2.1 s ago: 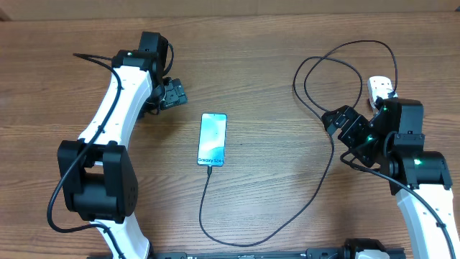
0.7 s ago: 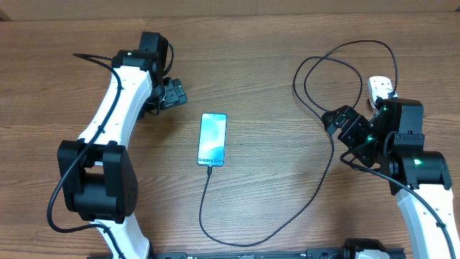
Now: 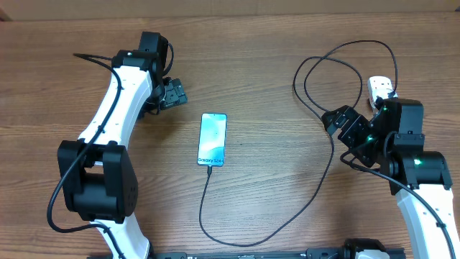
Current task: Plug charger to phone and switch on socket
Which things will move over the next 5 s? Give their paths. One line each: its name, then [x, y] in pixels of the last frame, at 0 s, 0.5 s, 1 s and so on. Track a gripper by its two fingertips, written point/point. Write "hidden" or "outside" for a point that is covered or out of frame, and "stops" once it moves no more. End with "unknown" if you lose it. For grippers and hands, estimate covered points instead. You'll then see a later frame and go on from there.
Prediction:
robot's right gripper: [325, 117]/[350, 139] [325, 117]/[350, 139] [325, 119]/[350, 141] [337, 129]/[343, 134] [349, 101]/[380, 128] [354, 102]/[386, 129] [381, 100]/[410, 129] [405, 101]/[425, 131] [408, 105]/[425, 134] [401, 102]/[420, 130] [396, 107]/[416, 134]

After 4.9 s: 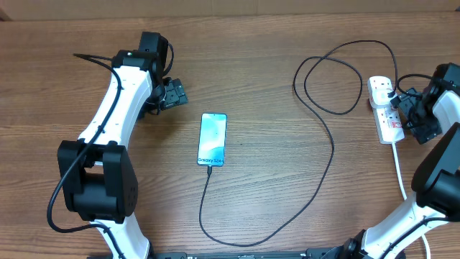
robot's left gripper: [146, 114]/[178, 102] [146, 114]/[178, 102] [146, 114]/[178, 102] [146, 114]/[178, 102] [146, 114]/[178, 102] [146, 114]/[178, 102] [146, 114]/[178, 102] [146, 114]/[178, 102] [146, 114]/[178, 102] [153, 114]/[186, 103] [175, 103]/[213, 96]
robot's right gripper: [397, 107]/[416, 134] [395, 108]/[415, 134] [386, 111]/[407, 136] [385, 109]/[409, 132] [385, 109]/[413, 129] stops

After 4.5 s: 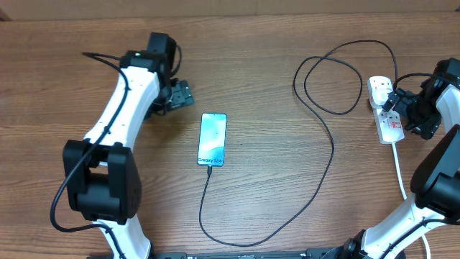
robot's left gripper: [153, 114]/[186, 103] [175, 103]/[213, 96] [175, 100]/[213, 93] [174, 101]/[212, 93] [176, 105]/[213, 98] [173, 139]/[208, 133] [173, 129]/[208, 124] [180, 131]/[212, 132] [163, 137]/[195, 136] [155, 150]/[186, 148] [144, 167]/[175, 162]

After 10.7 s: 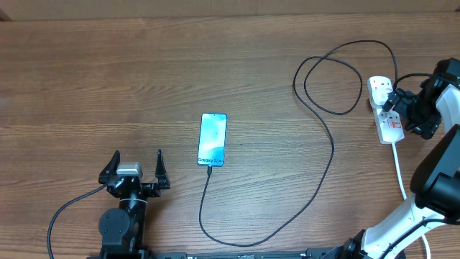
robot's right gripper: [385, 109]/[413, 129] [393, 99]/[422, 120] [409, 80]/[441, 102] [405, 58]/[445, 78] [423, 60]/outside [401, 69]/[448, 85] [384, 81]/[430, 94] [369, 95]/[411, 108] [341, 116]/[380, 125] [338, 117]/[377, 124] [340, 107]/[380, 115]

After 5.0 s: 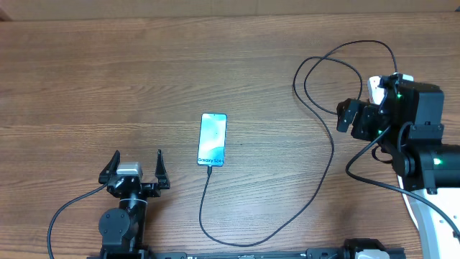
robot's right gripper: [340, 107]/[380, 115] [341, 98]/[381, 105] [335, 104]/[372, 111] [334, 110]/[371, 116] [334, 104]/[371, 108] [342, 102]/[382, 102] [341, 106]/[379, 106] [338, 108]/[377, 109] [337, 120]/[375, 119] [330, 134]/[366, 133] [328, 145]/[364, 143]

